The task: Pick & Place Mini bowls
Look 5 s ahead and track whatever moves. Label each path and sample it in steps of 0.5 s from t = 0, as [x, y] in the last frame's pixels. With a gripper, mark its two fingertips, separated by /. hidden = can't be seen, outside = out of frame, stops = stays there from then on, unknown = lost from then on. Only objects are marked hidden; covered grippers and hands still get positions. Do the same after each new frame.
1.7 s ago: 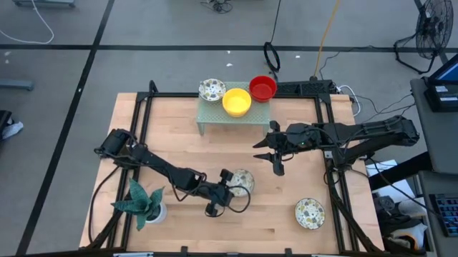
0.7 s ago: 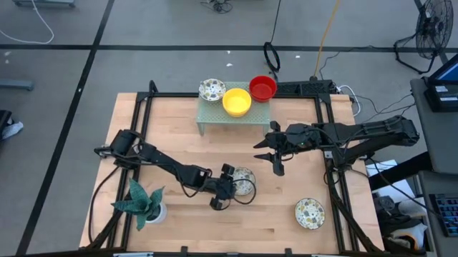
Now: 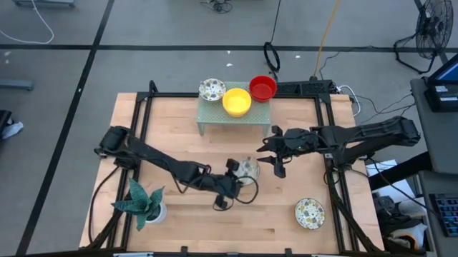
floral patterned mini bowl: [246, 171] [228, 125] [213, 89] stops
robot's left gripper: [245, 184]/[244, 186] [227, 119]/[227, 120] [216, 94]/[216, 95] [218, 96]/[219, 97] [216, 89]/[219, 95] [224, 101]/[229, 110] [235, 133]/[237, 142] [235, 156]/[236, 166] [233, 165]/[234, 176] stops
robot's right gripper: [257, 158]/[257, 151] [265, 155]/[264, 147] [264, 155]/[264, 147] [263, 157]/[263, 150] [263, 157]/[262, 150] [271, 184]/[269, 178] [279, 217]/[278, 211] [292, 231]/[294, 226] [296, 221]/[300, 216] [296, 219]/[299, 214] [296, 229]/[299, 223]

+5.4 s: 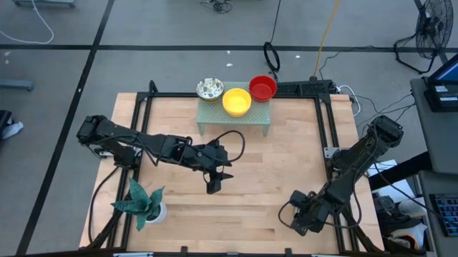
floral patterned mini bowl: [310, 213] [310, 213] [311, 208] [312, 198] [291, 187] [265, 174] [238, 162] stops
robot's right gripper: [295, 225]/[298, 219] [295, 224]/[298, 218] [298, 221]/[302, 216] [304, 211]/[305, 209] [286, 196]/[286, 195] [249, 179]/[249, 179] [237, 175]/[237, 174] [237, 181]/[237, 173] [265, 179]/[264, 169] [283, 173]/[281, 163] [287, 172]/[286, 163]

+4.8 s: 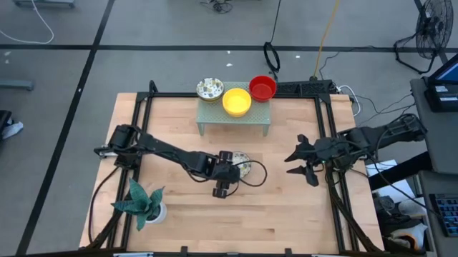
floral patterned mini bowl: [238, 164] [238, 164] [238, 164] [236, 162] [235, 159] [238, 147] [236, 117] [217, 80] [210, 84] [210, 86] hidden
robot's left gripper: [234, 171]/[232, 181] [234, 171]/[232, 180] [233, 171]/[231, 180] [232, 171]/[231, 178] [233, 168]/[233, 168] [239, 169]/[239, 169] [238, 131]/[238, 131] [218, 91]/[218, 91] [215, 93]/[215, 93] [213, 96]/[213, 96] [213, 96]/[214, 98]

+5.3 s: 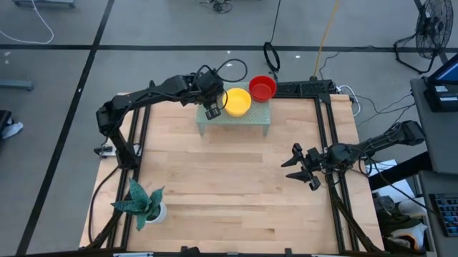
robot's left gripper: [213, 96]/[213, 97] [210, 90]/[214, 97] [207, 83]/[212, 93] [167, 83]/[175, 91] [143, 94]/[152, 100] [166, 105]/[173, 111] [176, 111]/[183, 116] [174, 116]/[181, 119] [175, 121]/[181, 124] stops

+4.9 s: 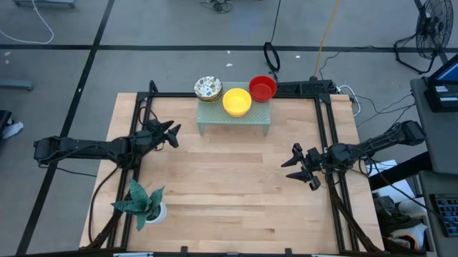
robot's left gripper: [175, 121]/[181, 125] [173, 118]/[179, 122] [167, 112]/[172, 115] [164, 109]/[169, 112] [162, 107]/[167, 109] stops
robot's right gripper: [286, 176]/[282, 167] [291, 173]/[287, 164] [303, 158]/[298, 149] [308, 137]/[306, 128] [308, 122]/[309, 114] [310, 117]/[312, 110] stops

